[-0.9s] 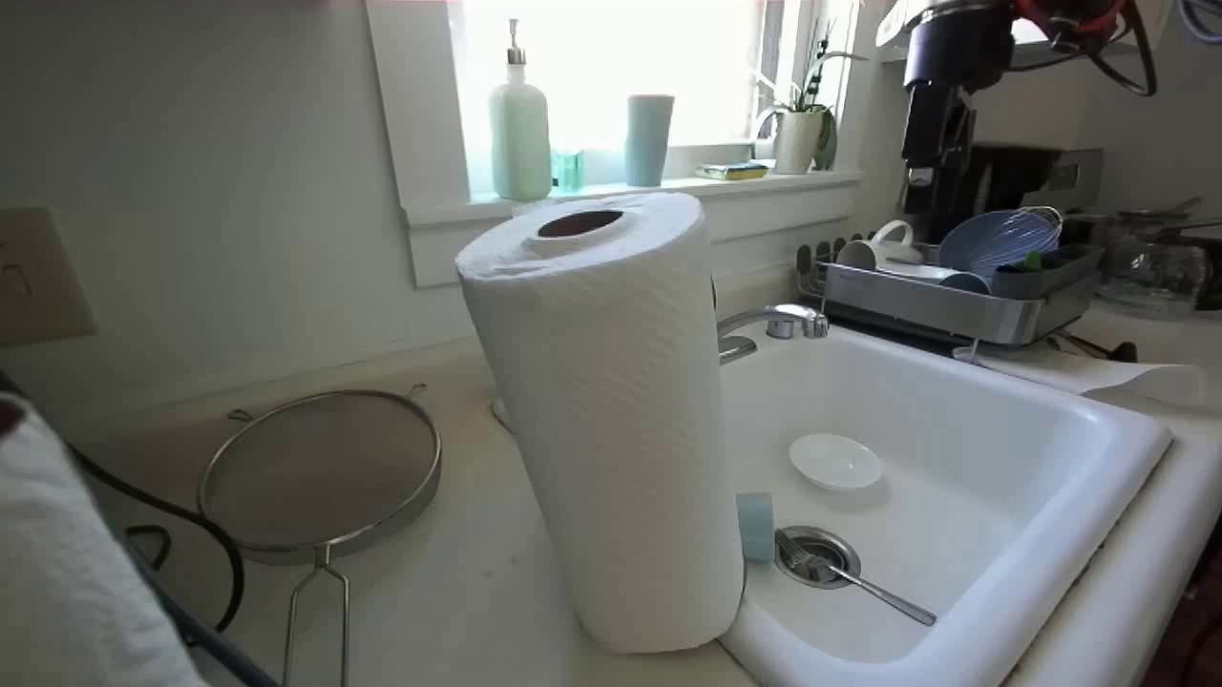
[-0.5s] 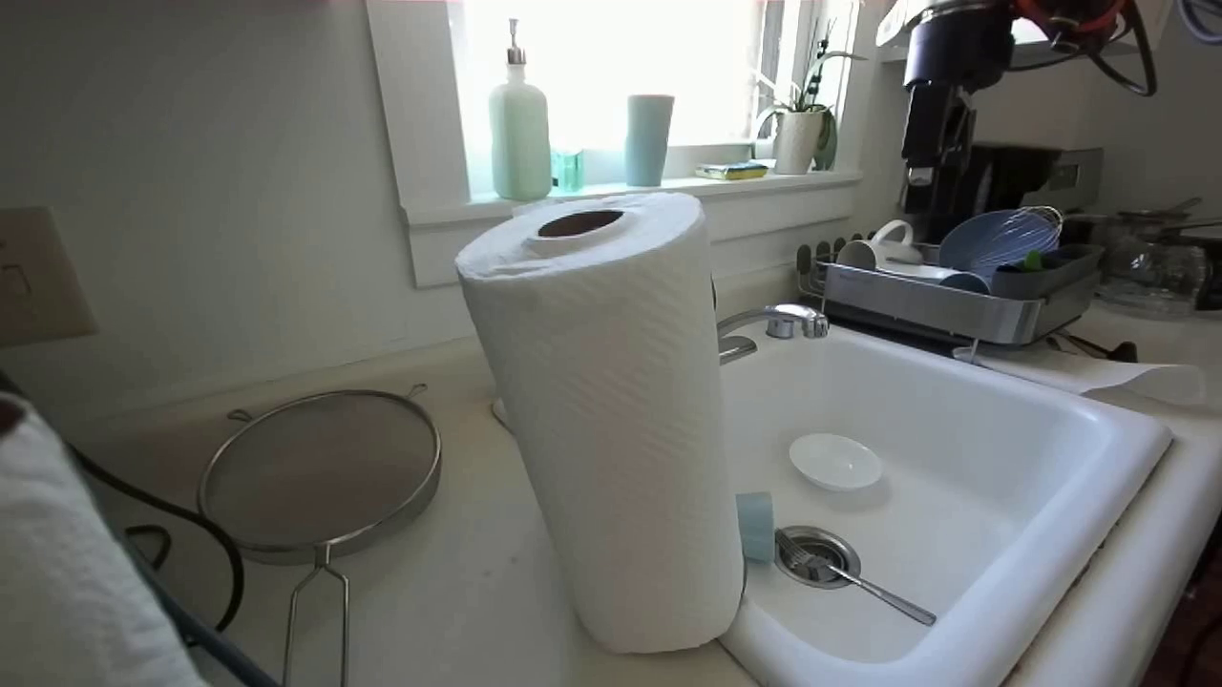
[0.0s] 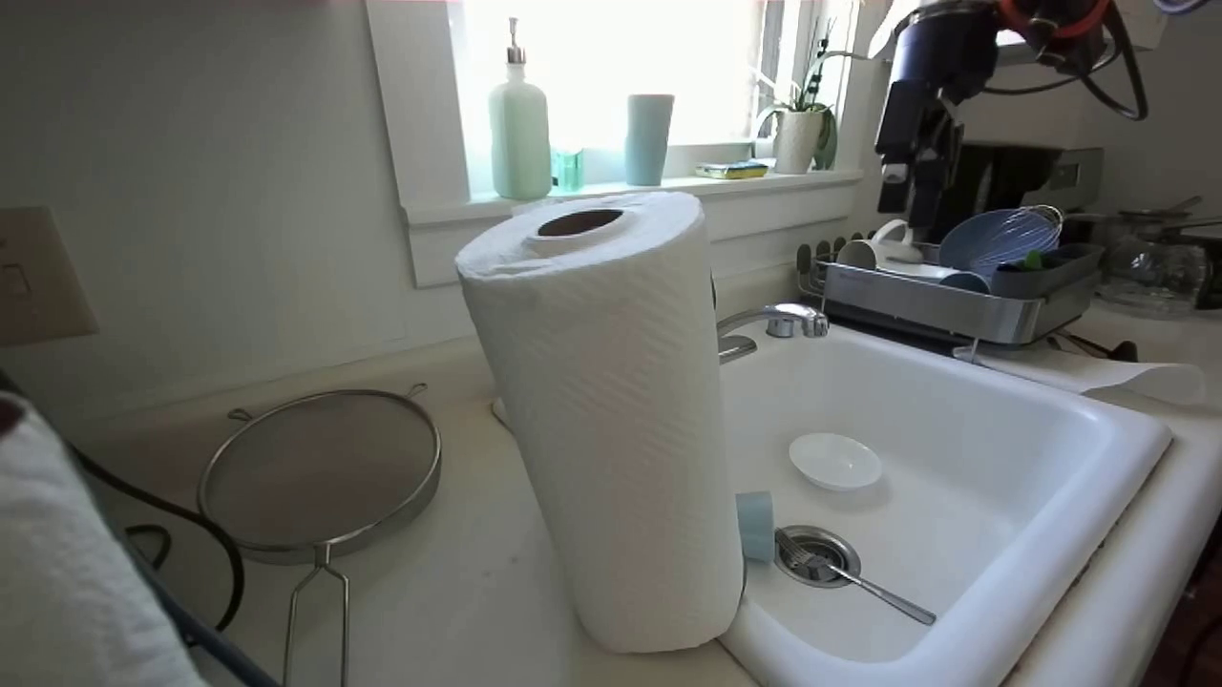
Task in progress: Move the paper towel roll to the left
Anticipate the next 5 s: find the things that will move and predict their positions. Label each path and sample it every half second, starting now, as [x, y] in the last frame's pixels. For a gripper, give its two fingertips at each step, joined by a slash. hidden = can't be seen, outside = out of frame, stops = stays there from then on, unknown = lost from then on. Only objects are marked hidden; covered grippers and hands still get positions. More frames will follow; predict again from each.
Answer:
gripper: [921, 229]/[893, 216] [888, 315]/[825, 291] [864, 392]/[781, 363] [862, 398]/[780, 370] [831, 417]/[751, 384] [778, 444]/[746, 430] [744, 454]/[743, 453] [723, 465]/[722, 465] [719, 505]/[718, 504] [728, 520]/[728, 520] [713, 521]/[712, 520]

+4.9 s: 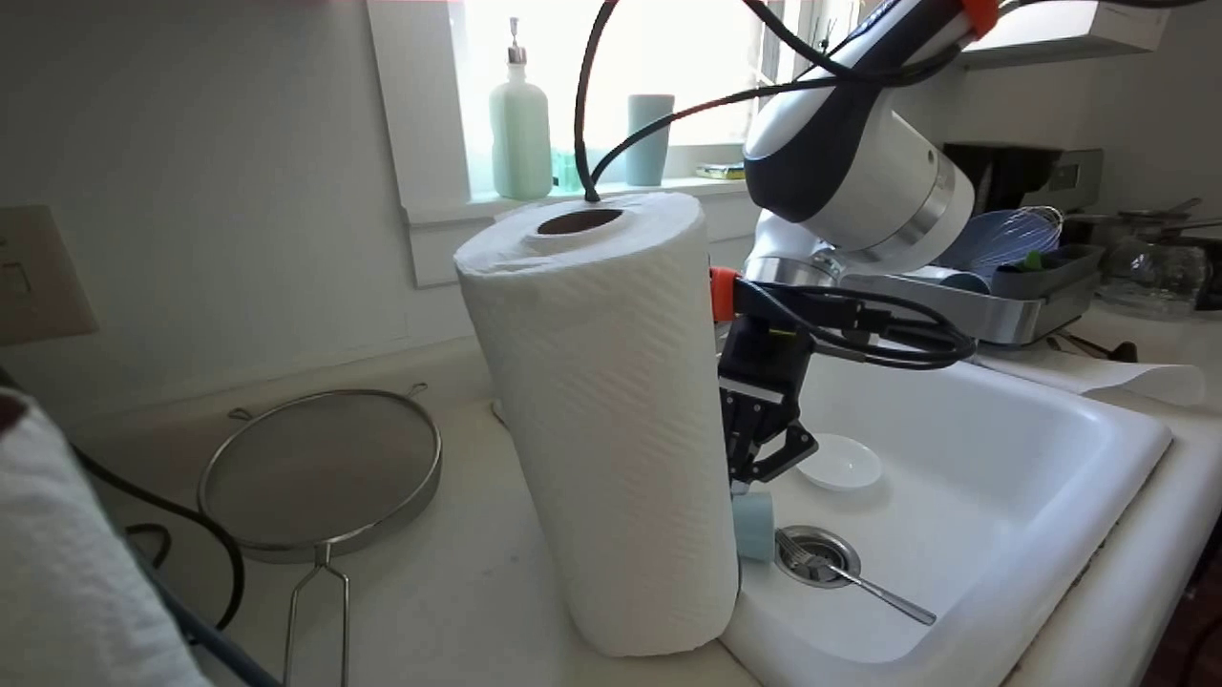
white paper towel roll: [609, 422] [596, 429] [576, 439] [572, 460] [549, 476] [506, 492] [484, 500] stops
gripper: [719, 521]/[718, 521] [693, 524]/[692, 523] [666, 532]/[666, 531] [642, 552]/[641, 552] [621, 581]/[620, 581] [590, 603]/[589, 603] [571, 618]/[571, 617] [577, 528]/[576, 527] [722, 439]/[688, 441] [913, 251]/[815, 286] [950, 130]/[849, 182]

